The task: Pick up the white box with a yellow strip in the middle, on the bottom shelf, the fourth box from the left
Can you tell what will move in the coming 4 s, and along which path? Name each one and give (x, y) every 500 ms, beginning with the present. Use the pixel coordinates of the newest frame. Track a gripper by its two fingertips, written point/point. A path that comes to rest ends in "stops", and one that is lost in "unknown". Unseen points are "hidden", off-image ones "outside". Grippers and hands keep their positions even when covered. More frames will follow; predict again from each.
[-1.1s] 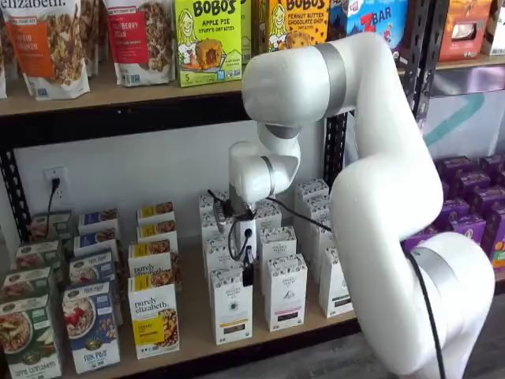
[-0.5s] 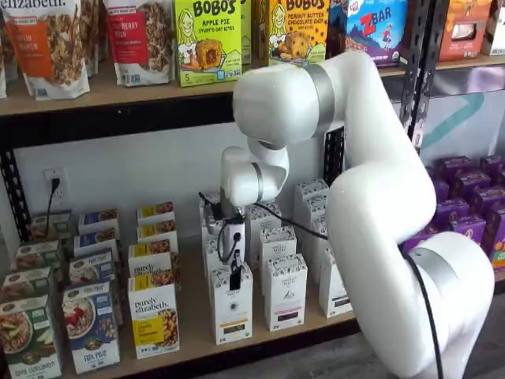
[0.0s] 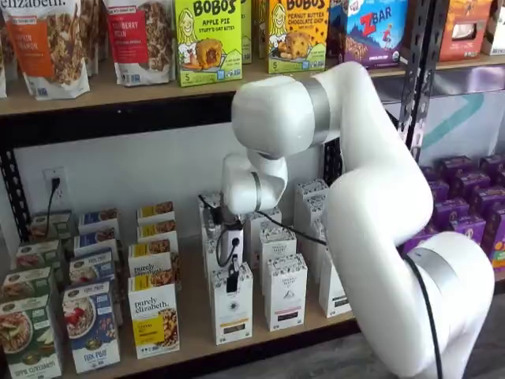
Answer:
white box with yellow strip: (232, 304) (232, 304) (232, 304) (232, 304) (232, 304) (235, 304) (238, 306) (244, 308) (251, 310)
gripper: (231, 288)/(225, 265) (233, 292)/(227, 270) (233, 296)/(227, 273) (233, 295)/(228, 277) (234, 295)/(230, 279) (237, 293)/(233, 280) (240, 295)/(236, 281) (246, 294)/(242, 280) (253, 298)/(248, 284)

